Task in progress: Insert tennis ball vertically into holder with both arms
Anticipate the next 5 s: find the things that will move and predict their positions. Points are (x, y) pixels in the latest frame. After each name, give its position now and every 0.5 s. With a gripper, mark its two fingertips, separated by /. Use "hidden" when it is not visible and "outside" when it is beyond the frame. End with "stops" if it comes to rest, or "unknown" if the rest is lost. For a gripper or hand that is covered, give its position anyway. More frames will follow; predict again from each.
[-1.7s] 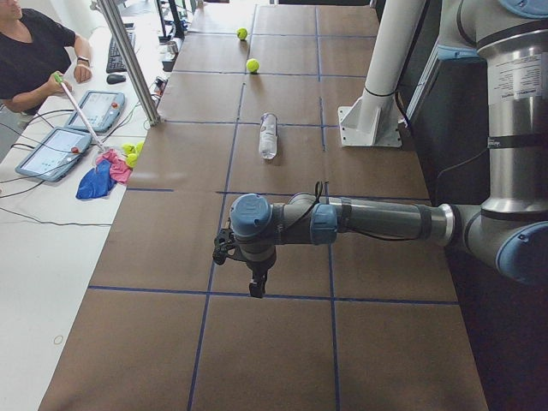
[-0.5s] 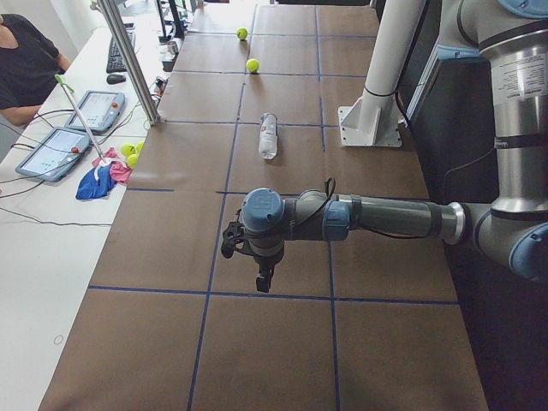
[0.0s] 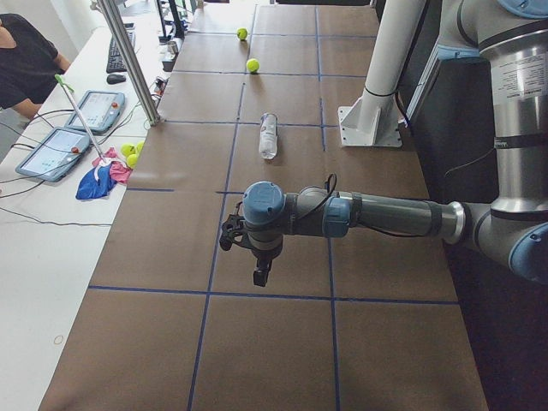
robot's left gripper: (264, 280)/(272, 250) (252, 269)/(265, 241) (241, 240)/(258, 217) (233, 189)/(254, 174) (236, 147)/(258, 139) (254, 121)/(275, 117) (256, 113)/(276, 113) (260, 109)/(280, 112) (259, 111)/(278, 114) (262, 116)/(281, 119) (263, 120)/(281, 123)

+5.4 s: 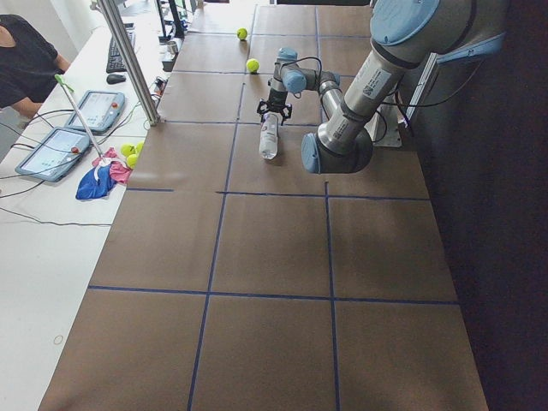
clear tennis ball can: (269, 136) (269, 137) (270, 137) (270, 137) (269, 126) (267, 110) (266, 93) (265, 88) (266, 86) (267, 91) (268, 95)
robot's left gripper: (263, 123)/(281, 126) (262, 124)/(281, 128) (263, 127)/(280, 130) (263, 128)/(278, 131) (262, 124)/(276, 127) (258, 98)/(272, 101) (255, 73)/(269, 70) (256, 67)/(270, 62) (257, 78)/(270, 71) (258, 85)/(271, 78) (258, 86)/(271, 80)
robot's right gripper: (280, 2)/outside (280, 2)/outside (280, 2)/outside (280, 2)/outside (280, 3)/outside (279, 4)/outside (275, 8)/(273, 2) (274, 14)/(270, 10) (265, 23)/(261, 17) (259, 40)/(256, 31) (257, 51)/(255, 42)

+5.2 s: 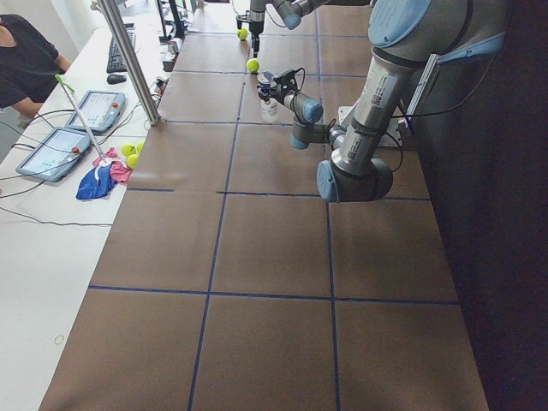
yellow tennis ball: (253, 65) (253, 65) (253, 65) (253, 65) (253, 65) (253, 64) (253, 59) (257, 58) (264, 58) (269, 64) (273, 70)
robot's left gripper: (258, 86)/(271, 80) (258, 86)/(271, 80) (258, 87)/(272, 80) (258, 88)/(272, 81) (258, 88)/(272, 81) (258, 88)/(272, 81) (261, 89)/(274, 82) (264, 92)/(276, 84) (264, 93)/(277, 85) stops
robot's right gripper: (256, 55)/(254, 46) (255, 64)/(253, 54) (257, 68)/(255, 58) (255, 70)/(253, 59) (253, 69)/(251, 60) (253, 68)/(251, 61) (251, 63)/(251, 57) (254, 55)/(255, 53) (261, 59)/(263, 57) (268, 68)/(270, 66) (272, 74)/(274, 72)

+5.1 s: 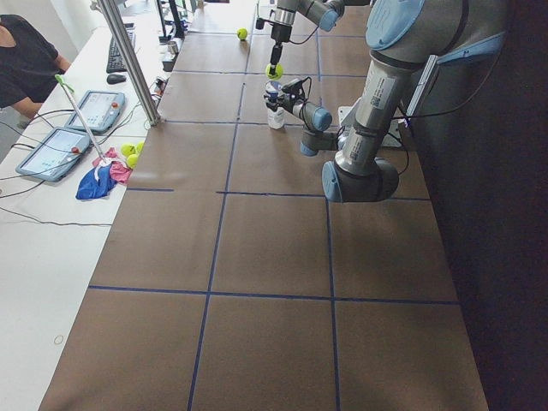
yellow tennis ball: (274, 71) (275, 92) (275, 113) (276, 121) stops
robot's right gripper: (272, 75)/(274, 72) (273, 77)/(275, 73) (273, 75)/(276, 71) (263, 65)/(266, 60) (249, 49)/(252, 39) (237, 30)/(239, 19) (236, 29)/(239, 18) (242, 31)/(244, 20) (243, 35)/(245, 23) (243, 36)/(245, 25) (239, 34)/(240, 26)

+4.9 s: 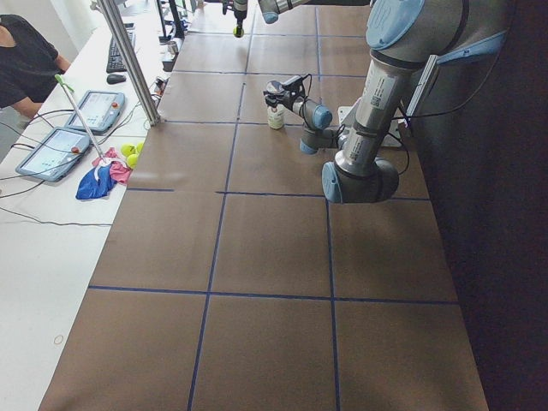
yellow tennis ball: (238, 32) (245, 29) (254, 37) (263, 53) (273, 68) (275, 79) (276, 99) (276, 110) stops
robot's left gripper: (265, 92)/(279, 84) (265, 92)/(280, 84) (266, 92)/(280, 84) (266, 92)/(280, 84) (266, 92)/(280, 84) (266, 92)/(280, 84) (266, 92)/(280, 84) (266, 88)/(280, 79) (265, 76)/(280, 67) (260, 73)/(276, 63) (230, 88)/(246, 78)
robot's right gripper: (240, 35)/(241, 27) (244, 30)/(244, 24) (261, 42)/(262, 38) (273, 58)/(275, 56) (275, 71)/(277, 68) (273, 77)/(276, 73) (274, 75)/(277, 71) (272, 72)/(275, 68) (265, 62)/(269, 59) (249, 28)/(256, 28) (241, 16)/(250, 15)

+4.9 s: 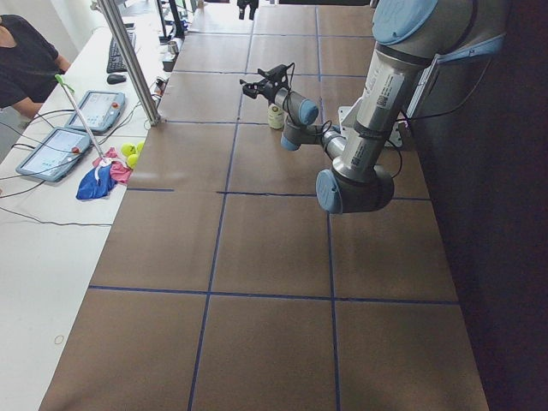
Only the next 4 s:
robot's left gripper: (239, 81)/(256, 71) (195, 99)/(210, 88) (166, 127)/(180, 114) (150, 172)/(164, 155) (154, 216)/(169, 195) (179, 262)/(188, 234) (204, 282)/(207, 251) (220, 284)/(223, 253) (223, 277)/(224, 247)
robot's right gripper: (242, 18)/(251, 18) (239, 8)/(247, 7) (237, 7)/(244, 4) (239, 5)/(243, 0) (243, 1)/outside (252, 2)/outside (263, 1)/outside (269, 3)/outside (271, 4)/outside

